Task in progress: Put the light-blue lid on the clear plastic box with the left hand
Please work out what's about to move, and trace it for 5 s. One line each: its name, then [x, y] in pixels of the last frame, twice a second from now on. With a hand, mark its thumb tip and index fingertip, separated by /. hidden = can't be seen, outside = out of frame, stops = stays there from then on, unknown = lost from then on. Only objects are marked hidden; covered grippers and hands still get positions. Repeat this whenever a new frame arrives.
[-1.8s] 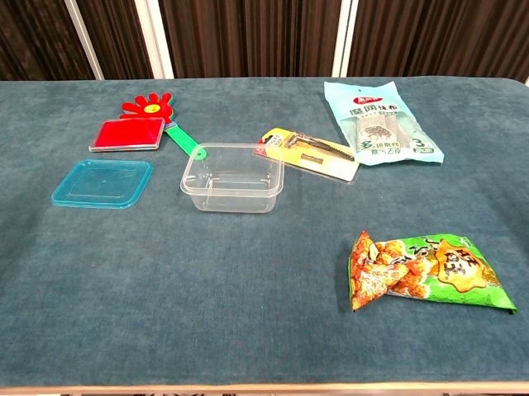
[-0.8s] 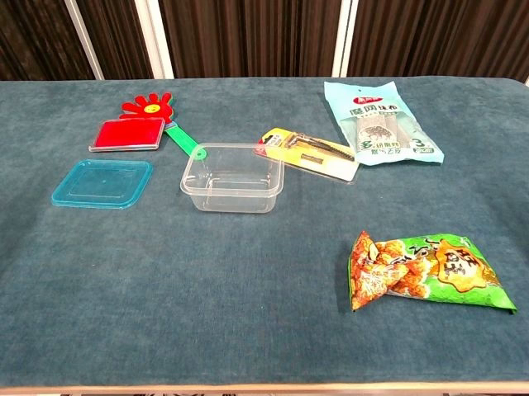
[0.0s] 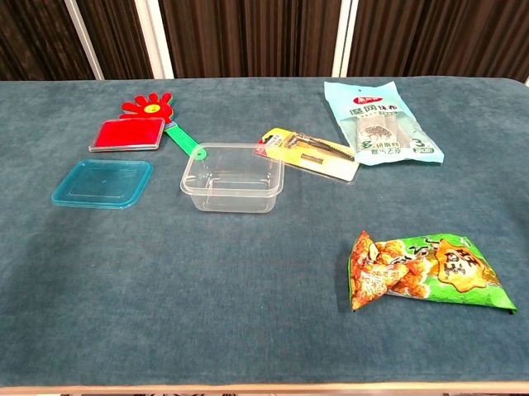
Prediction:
light-blue lid: [103, 183] [103, 183] [103, 183] [103, 183] [107, 183] [107, 183] [107, 183] [107, 183] [105, 175] [103, 158] [145, 106]
left robot hand: outside [56, 194]/[93, 127] [74, 206]/[112, 143] [80, 205]/[118, 144] [89, 209]/[131, 150] [93, 212]/[136, 151] [94, 214]/[136, 155] [96, 214]/[140, 155] [93, 206]/[134, 149] [91, 191]/[131, 133] [130, 140]/[173, 78]

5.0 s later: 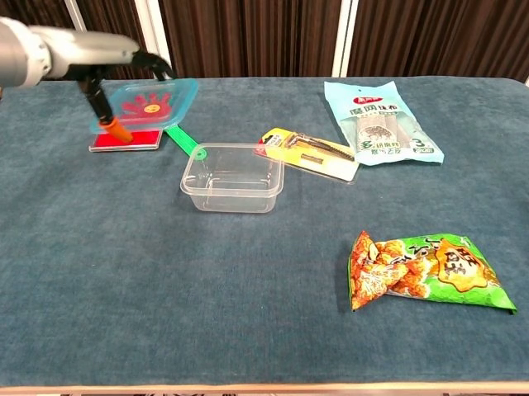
light-blue lid: [145, 106] [231, 106] [242, 140] [231, 150] [226, 155] [226, 160] [227, 162] stops
left robot hand: [130, 140]/[173, 78] [217, 141]/[262, 79] [234, 175]/[268, 114] [224, 185]/[256, 123] [219, 190]/[251, 128] [218, 196]/[250, 134] [220, 197]/[251, 136] stops

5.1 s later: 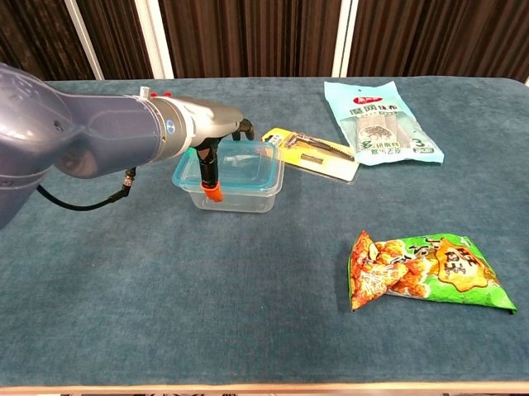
light-blue lid: [226, 165] [227, 164] [226, 164] [230, 163] [230, 163] [231, 161] [234, 159] stops
left robot hand: [219, 200]/[251, 139] [220, 200]/[254, 138] [218, 200]/[254, 136] [221, 198]/[257, 132] [221, 198]/[257, 132] [222, 196]/[257, 130] [225, 194]/[259, 131] [227, 194]/[260, 131] [230, 195]/[263, 131] [228, 191]/[262, 126] [235, 171]/[269, 116]

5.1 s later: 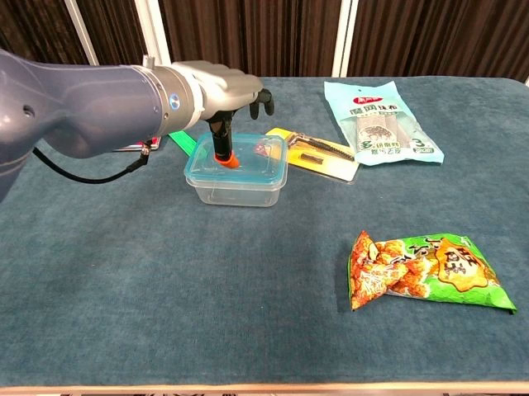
left robot hand: [236, 167]/[270, 114] [245, 124]/[247, 123] [247, 129]/[250, 129] [252, 145]/[254, 144] [250, 150]/[253, 149] [248, 151]/[252, 150] [246, 154]/[250, 153] [246, 156]/[249, 155] [245, 158]/[248, 157] stops

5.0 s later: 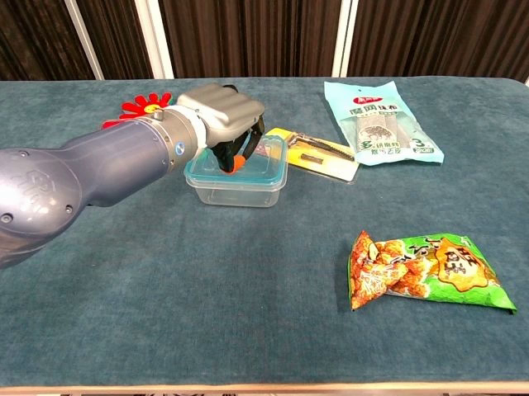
left robot hand: [241, 160]/[245, 159] [237, 162]/[241, 161] [236, 163]/[241, 162] [234, 164]/[238, 163] [231, 165]/[235, 164] [230, 166]/[234, 165] [229, 167]/[232, 167] [230, 169]/[234, 167] [236, 170]/[241, 168] stops

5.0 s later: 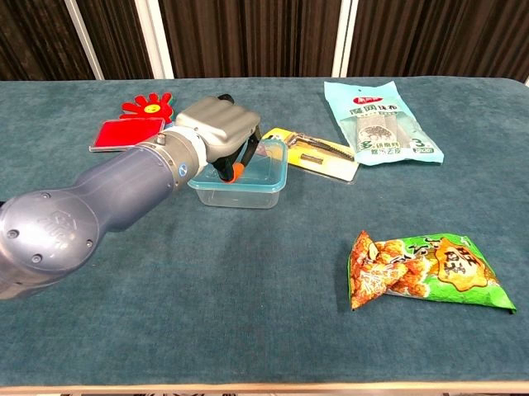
light-blue lid: [238, 164] [237, 163] [237, 163] [237, 163] [237, 163] [238, 162] [242, 157] [246, 156] [244, 157] [241, 160] [237, 163]
clear plastic box: [237, 173] [237, 172] [237, 172] [237, 172] [237, 172] [238, 171] [242, 166] [245, 166] [243, 166] [241, 169] [237, 172]
left robot hand: [240, 167]/[244, 166] [239, 165]/[243, 163] [237, 163]/[255, 139] [258, 126]/[261, 125] [270, 123]/[272, 123] [272, 136]/[275, 134] [277, 146]/[280, 143] [280, 148]/[284, 146] [277, 149]/[281, 148] [275, 128]/[283, 116] [271, 96]/[288, 68]

